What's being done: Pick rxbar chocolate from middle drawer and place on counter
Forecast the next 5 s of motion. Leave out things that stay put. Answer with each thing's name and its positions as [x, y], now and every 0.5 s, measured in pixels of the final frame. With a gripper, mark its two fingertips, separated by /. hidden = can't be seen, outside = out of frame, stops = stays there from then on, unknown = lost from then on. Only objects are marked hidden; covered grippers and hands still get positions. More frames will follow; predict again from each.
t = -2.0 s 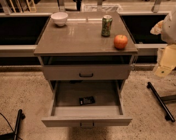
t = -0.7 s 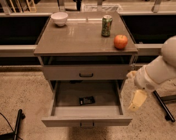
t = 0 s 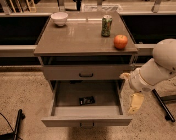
robot gripper: [120, 77]/[129, 114] [110, 79]/[116, 112] [101, 86]/[106, 115] [99, 86]/[104, 114] [95, 87]/[97, 112] [89, 90]/[90, 109] [86, 90]/[86, 107] [86, 91]/[87, 108] [86, 93]/[86, 110] [84, 96]/[85, 108] [83, 97]/[83, 104]

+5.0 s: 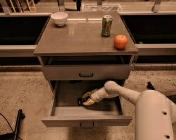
black rxbar chocolate bar: [86, 101] [86, 98] [87, 97] [88, 94] [89, 88] [91, 80] [91, 72] [93, 64] [94, 58] [95, 65] [94, 95]
robot gripper: [83, 97]/[83, 104] [83, 98]/[83, 99] [83, 96]/[84, 98] [84, 93]/[85, 95] [86, 87]/[86, 89] [87, 78]/[87, 80] [88, 69]/[88, 71] [90, 62]/[90, 63] [90, 56]/[90, 58] [90, 50]/[90, 52] [89, 45]/[89, 46]

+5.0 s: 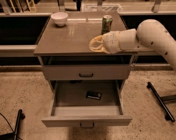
robot gripper: [89, 45]/[89, 46] [89, 49]/[89, 51] [90, 62]/[90, 64] [92, 70]/[92, 84] [94, 78]/[93, 104] [94, 86]/[93, 102] [93, 92]/[92, 99] [97, 85]/[93, 103] [98, 84]/[93, 104] [96, 88]/[92, 103] [94, 92]/[92, 101]

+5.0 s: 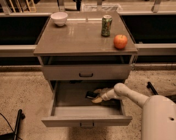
black rxbar chocolate bar: [93, 96] [92, 96] [90, 94] [88, 85] [90, 70] [90, 54] [85, 40] [79, 37] [77, 37] [75, 39] [78, 43]
robot gripper: [94, 92]/[92, 101] [93, 92]/[92, 99] [90, 89]/[89, 98] [88, 81]/[88, 91] [89, 65]/[90, 76] [88, 48]/[90, 59] [84, 34]/[86, 45] [80, 32]/[79, 40] [77, 32]/[75, 39] [76, 32]/[73, 39] [78, 29]/[73, 40]

